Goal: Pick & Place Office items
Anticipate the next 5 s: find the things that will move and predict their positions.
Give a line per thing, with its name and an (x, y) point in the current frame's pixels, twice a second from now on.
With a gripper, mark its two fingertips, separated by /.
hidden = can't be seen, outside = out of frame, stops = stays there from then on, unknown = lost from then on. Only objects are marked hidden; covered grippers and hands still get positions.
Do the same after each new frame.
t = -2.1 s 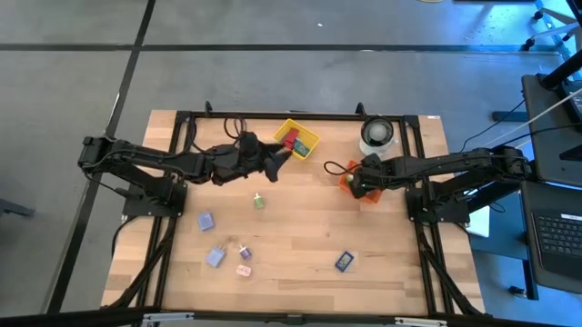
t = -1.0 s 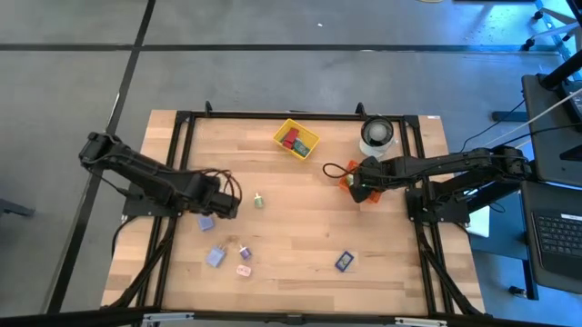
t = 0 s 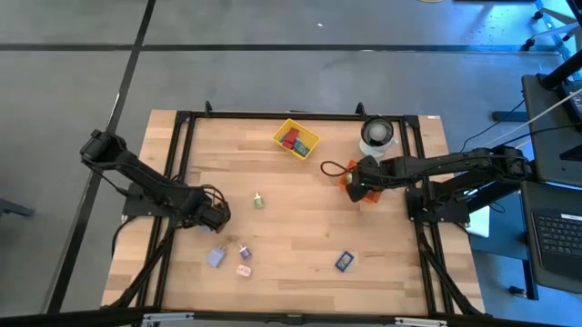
large lavender bottle: (206, 223) (206, 223) hidden (289, 165) (291, 163) (288, 150) (283, 134) (286, 123) (296, 125) (297, 129) (299, 133)
robot's left gripper: (199, 223)/(216, 218) (204, 222)/(216, 221) (237, 208)/(248, 209) (286, 165)/(292, 172) (296, 154)/(299, 165) (296, 156)/(299, 167) (282, 126)/(289, 132) (289, 115)/(289, 119) (300, 120)/(297, 121) (304, 125)/(300, 128) (303, 123)/(299, 126)
robot's right gripper: (356, 186)/(367, 180) (356, 186)/(367, 180) (351, 185)/(362, 180) (350, 185)/(361, 179) (349, 188)/(360, 182) (335, 187)/(344, 181) (319, 172)/(327, 159) (307, 150)/(316, 131) (299, 148)/(308, 128) (298, 141)/(310, 118) (294, 147)/(303, 124)

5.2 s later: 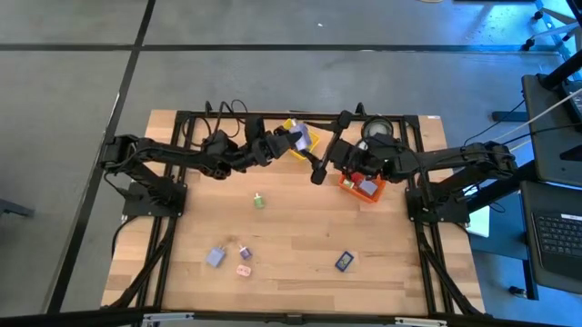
large lavender bottle: (300, 134) (300, 131) (299, 127) (299, 124) (299, 124) (299, 123) (299, 121) (299, 122) (301, 124) (305, 125) (310, 125)
robot's left gripper: (306, 129)/(301, 133) (306, 126)/(301, 130) (305, 123)/(301, 126) (303, 119)/(299, 122) (303, 119)/(299, 122) (302, 118)/(299, 120) (300, 114)/(298, 116) (301, 115)/(299, 116) (304, 120)/(302, 121) (305, 122)/(302, 122) (304, 112)/(305, 113)
robot's right gripper: (294, 144)/(304, 121) (295, 140)/(306, 119) (298, 137)/(309, 119) (301, 133)/(306, 124) (301, 134)/(302, 131) (299, 137)/(308, 123) (301, 136)/(315, 116) (299, 135)/(312, 114) (299, 132)/(311, 113) (299, 133)/(304, 124) (309, 132)/(314, 123)

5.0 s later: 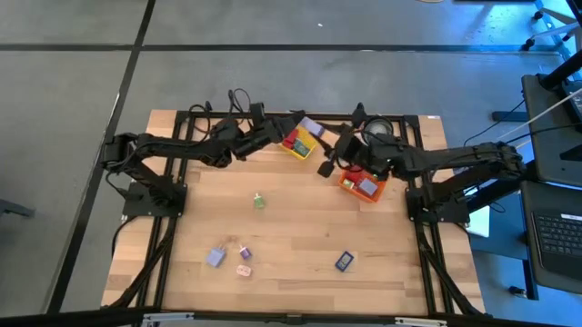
large lavender bottle: (310, 125) (353, 163) hidden hidden hidden hidden hidden (367, 185) stops
large lavender bottle: (216, 256) (216, 256) (216, 256) (216, 256) (216, 256) (216, 256) hidden hidden hidden hidden (286, 161)
robot's left gripper: (304, 112)/(305, 113) (305, 115)/(308, 117) (310, 127)/(311, 129) (316, 157)/(314, 163) (291, 215)/(295, 225) (229, 242)/(243, 250) (204, 252)/(220, 260) (208, 256)/(222, 266) (214, 249)/(223, 257) (249, 203)/(258, 210) (284, 162)/(291, 173)
robot's right gripper: (309, 132)/(314, 123) (351, 167)/(356, 161) (368, 182)/(373, 177) (367, 185)/(374, 179) (356, 185)/(370, 177) (354, 182)/(367, 170) (352, 182)/(362, 167) (345, 175)/(356, 161) (337, 172)/(348, 159) (334, 172)/(347, 164) (314, 164)/(320, 158)

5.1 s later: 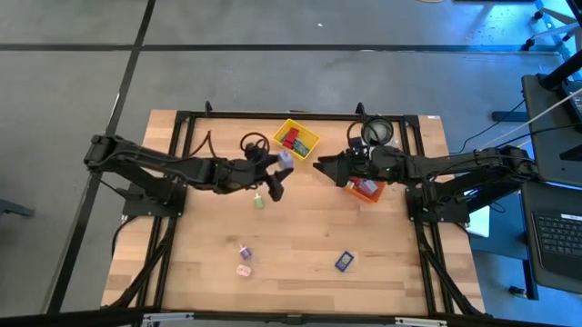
large lavender bottle: (286, 161) (299, 161) (308, 169) (309, 171) (308, 170) (312, 173) (340, 173) hidden (359, 186) stops
robot's left gripper: (285, 158)/(293, 168) (304, 164)/(310, 172) (311, 171)/(314, 182) (313, 171)/(315, 182) (313, 170)/(315, 182) (311, 167)/(315, 183) (303, 175)/(309, 189) (303, 176)/(309, 189) (303, 176)/(309, 189) (298, 190)/(302, 203) (255, 185)/(269, 195)
robot's right gripper: (313, 164)/(318, 158) (306, 167)/(311, 158) (305, 178)/(307, 161) (304, 183)/(303, 166) (304, 181)/(303, 169) (306, 183)/(305, 171) (336, 183)/(341, 173) (349, 177)/(358, 169) (348, 181)/(359, 172) (350, 181)/(362, 170) (340, 179)/(351, 167)

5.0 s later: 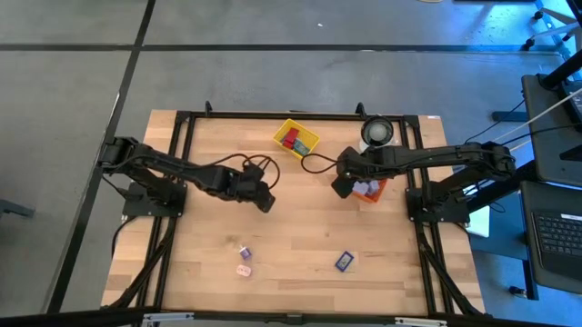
small green bottle: hidden hidden hidden hidden hidden hidden (294, 165) (296, 161) (300, 157) (305, 153) (310, 150)
robot's left gripper: (255, 185)/(269, 195) (253, 190)/(269, 195) (250, 201)/(265, 204) (257, 201)/(264, 202) (288, 190)/(294, 193) (296, 167)/(302, 174) (293, 162)/(299, 168) (298, 159)/(303, 165) (301, 155)/(307, 162) (301, 151)/(308, 161) (297, 148)/(309, 162)
robot's right gripper: (340, 179)/(351, 167) (339, 178)/(351, 167) (337, 178)/(348, 166) (334, 177)/(344, 166) (331, 183)/(341, 171) (314, 183)/(323, 173) (300, 175)/(308, 165) (296, 163)/(305, 153) (297, 160)/(305, 152) (299, 157)/(303, 153) (303, 153)/(307, 149)

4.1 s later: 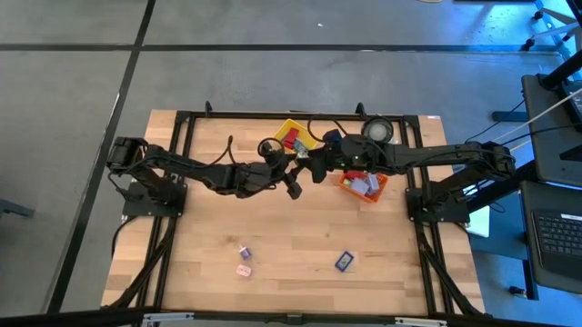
small green bottle: (301, 156) (306, 153) (311, 149) hidden hidden hidden hidden hidden (354, 168) stops
robot's left gripper: (301, 155)/(307, 162) (301, 151)/(309, 162) (296, 150)/(308, 163) (291, 162)/(303, 174) (291, 162)/(303, 174) (293, 170)/(304, 183) (259, 221)/(270, 232) (237, 247)/(254, 247) (238, 255)/(255, 252) (239, 252)/(255, 250) (251, 249)/(258, 248)
robot's right gripper: (297, 159)/(304, 152) (299, 157)/(303, 153) (306, 152)/(311, 148) (342, 161)/(347, 156) (353, 168)/(359, 162) (351, 171)/(361, 162) (342, 167)/(352, 157) (335, 163)/(344, 152) stops

